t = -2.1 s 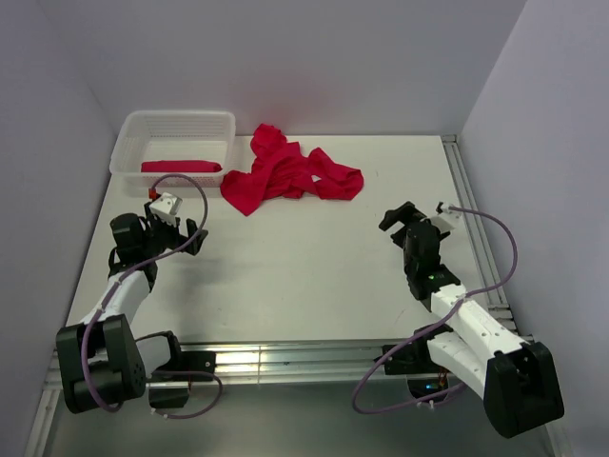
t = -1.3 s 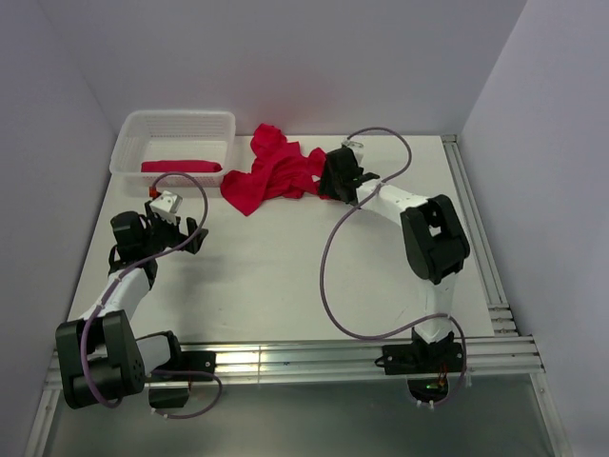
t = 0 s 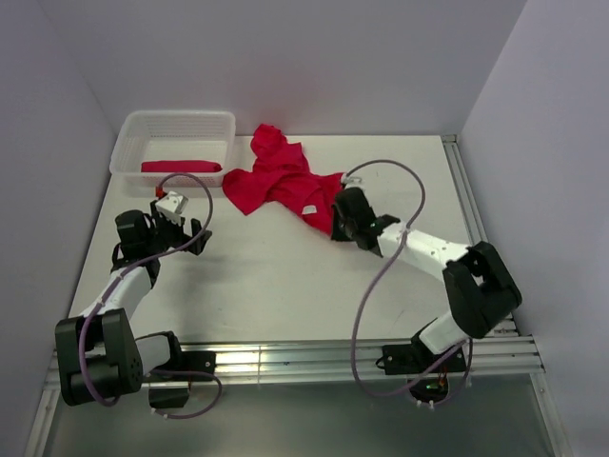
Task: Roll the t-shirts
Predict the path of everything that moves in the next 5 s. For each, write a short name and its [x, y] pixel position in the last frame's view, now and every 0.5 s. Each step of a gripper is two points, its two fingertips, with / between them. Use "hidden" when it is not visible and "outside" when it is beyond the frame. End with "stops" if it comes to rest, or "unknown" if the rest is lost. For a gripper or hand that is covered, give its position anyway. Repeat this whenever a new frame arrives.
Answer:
red t-shirt with white label: [284, 187] [288, 200] [290, 208] [290, 208] [291, 208] [294, 208] [295, 211] [294, 214] stops
robot's left gripper: [185, 219]/[211, 232] [191, 221]/[216, 235] [193, 221]/[217, 234] [155, 209]/[185, 213] [139, 211]/[168, 210] [141, 210]/[170, 210] [144, 211]/[172, 212] [147, 212]/[175, 213] [153, 214]/[179, 217] [156, 214]/[183, 219] [157, 215]/[184, 220]
robot's right gripper: [333, 232]/[333, 232] [312, 280]/[329, 276] [293, 235]/[305, 233] [236, 221]/[251, 219] [213, 218]/[229, 216] [216, 218]/[226, 217] [229, 219]/[241, 217] [268, 242]/[271, 241] [265, 283]/[274, 280] [257, 288]/[269, 282] [259, 289]/[271, 281]

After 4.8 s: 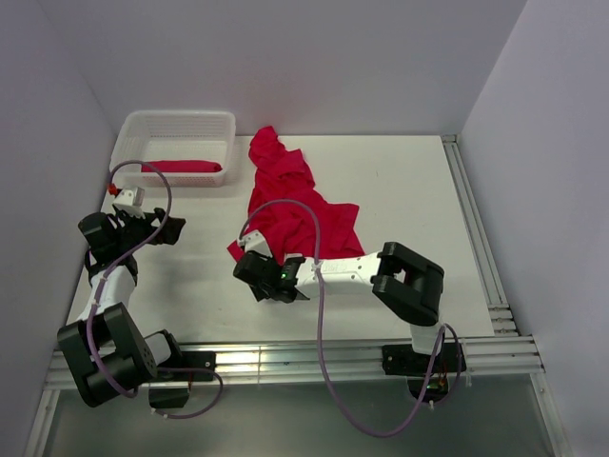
red t-shirt with white label: [295, 217] [295, 217] [300, 215] [316, 231] [324, 237] [332, 242] [340, 243] [346, 231] [361, 222] [374, 224] [377, 229]
robot's left gripper: [157, 215]/[184, 220] [158, 216]/[184, 221] [169, 215]/[195, 222] [223, 202]/[243, 225] [261, 216]/[271, 245] [298, 236]/[304, 258] [304, 237]/[307, 244] [299, 221]/[299, 221] [277, 218]/[278, 221] [274, 237]/[276, 243] [273, 247]/[276, 261]
robot's right gripper: [259, 288]/[270, 281] [263, 289]/[268, 286] [289, 283]/[289, 283] [345, 256]/[345, 256] [357, 217]/[357, 217] [358, 214]/[358, 214] [368, 212]/[368, 212] [408, 170]/[408, 170] [437, 159]/[437, 159] [475, 148]/[475, 148] [478, 146]/[478, 146]

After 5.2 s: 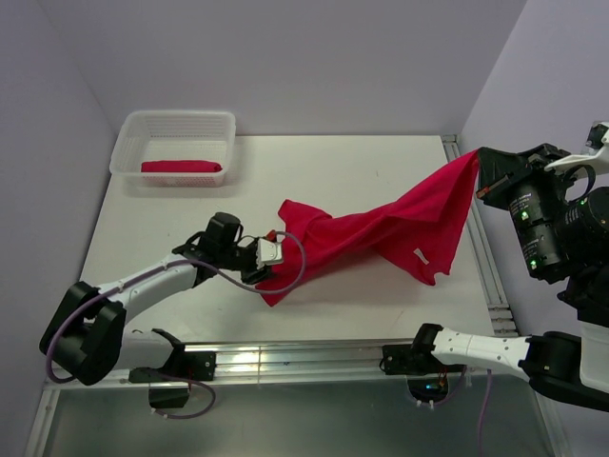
red t-shirt with white label: [378, 231] [379, 234] [379, 235] [379, 235] [380, 235] [380, 236] [373, 231] [342, 201] [311, 171] [315, 229] [315, 222]
robot's left gripper: [276, 263]/[277, 276] [278, 280]/[277, 293] [289, 285]/[289, 299] [283, 289]/[284, 301] [284, 284]/[286, 296] [284, 286]/[285, 298] [283, 289]/[283, 289] [220, 154]/[220, 154] [169, 117]/[169, 117] [139, 74]/[139, 74] [209, 84]/[209, 84]
robot's right gripper: [479, 145]/[479, 145] [478, 146]/[478, 146] [476, 149]/[476, 149] [475, 151]/[475, 151] [477, 152]/[477, 152] [479, 153]/[479, 153] [475, 156]/[475, 156] [423, 148]/[423, 148] [458, 138]/[458, 138] [507, 125]/[507, 125] [433, 58]/[433, 58]

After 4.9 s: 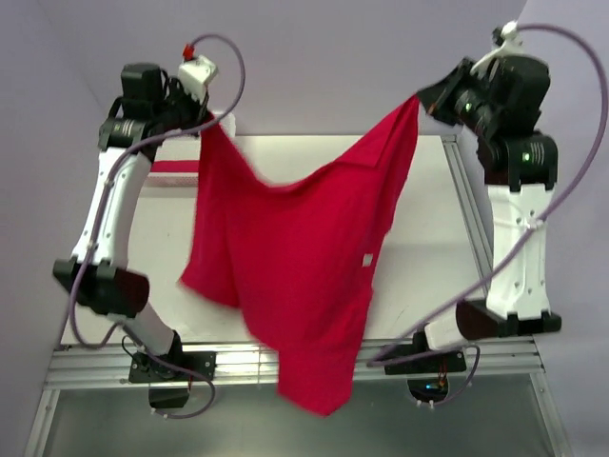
red t-shirt with white label: [304, 255] [336, 135] [324, 146] [324, 207] [323, 281] [330, 280] [325, 266] [323, 245] [323, 240] stops
robot's left gripper: [210, 112]/[210, 112] [208, 68]/[208, 68] [206, 83]/[206, 83] [152, 84]/[152, 84] [137, 91]/[137, 91] [210, 158]/[210, 158] [253, 156]/[253, 156] [258, 135]/[260, 137] [246, 113]/[270, 130] [206, 132]/[238, 152] [190, 200]/[219, 216]
robot's right gripper: [420, 91]/[420, 91] [445, 48]/[445, 48] [450, 83]/[450, 83] [490, 128]/[490, 128] [522, 182]/[522, 182] [439, 165]/[439, 165] [433, 151]/[433, 151] [421, 124]/[426, 129] [408, 129]/[422, 141] [370, 212]/[383, 217] [355, 262]/[357, 263]

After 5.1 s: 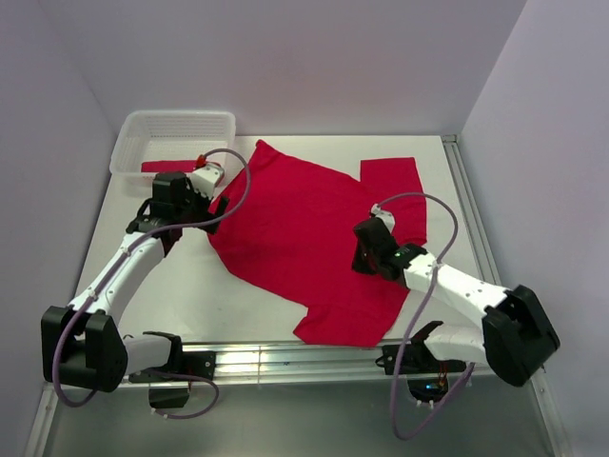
red t-shirt with white label: [324, 239] [324, 239] [323, 234] [322, 230] [322, 228] [322, 228] [322, 226] [325, 221] [328, 215] stops
robot's left gripper: [191, 200]/[220, 216] [223, 207]/[246, 224] [243, 210]/[265, 224] [246, 192]/[269, 205] [250, 183]/[273, 195] [253, 173]/[277, 183] [258, 169]/[282, 177] [258, 166]/[283, 172] [260, 161]/[284, 169] [235, 121]/[267, 137] [245, 230]/[262, 257]
robot's right gripper: [354, 264]/[355, 264] [359, 264]/[359, 264] [356, 249]/[356, 249] [354, 234]/[354, 234] [365, 226]/[367, 227] [391, 215]/[391, 215] [397, 204]/[397, 204] [402, 189]/[402, 189] [404, 171]/[409, 176] [364, 179]/[374, 184] [355, 272]/[369, 277]

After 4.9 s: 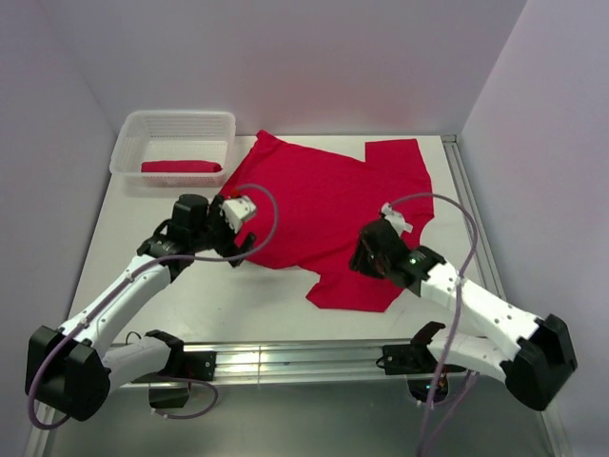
robot's left gripper: [234, 223]/[254, 248] [290, 251]/[297, 282] [304, 264]/[310, 295] [302, 264]/[309, 295] [301, 263]/[309, 293] [306, 263]/[313, 294] [333, 285]/[335, 313] [345, 302]/[345, 302] [345, 274]/[345, 274] [339, 267]/[339, 267] [334, 259]/[334, 259]
robot's right gripper: [351, 262]/[364, 266] [368, 299]/[383, 309] [376, 305]/[388, 314] [373, 297]/[373, 297] [378, 261]/[378, 261] [371, 241]/[380, 248] [383, 245]/[394, 254] [391, 247]/[401, 257] [389, 259]/[400, 268] [379, 268]/[389, 276] [355, 279]/[371, 282]

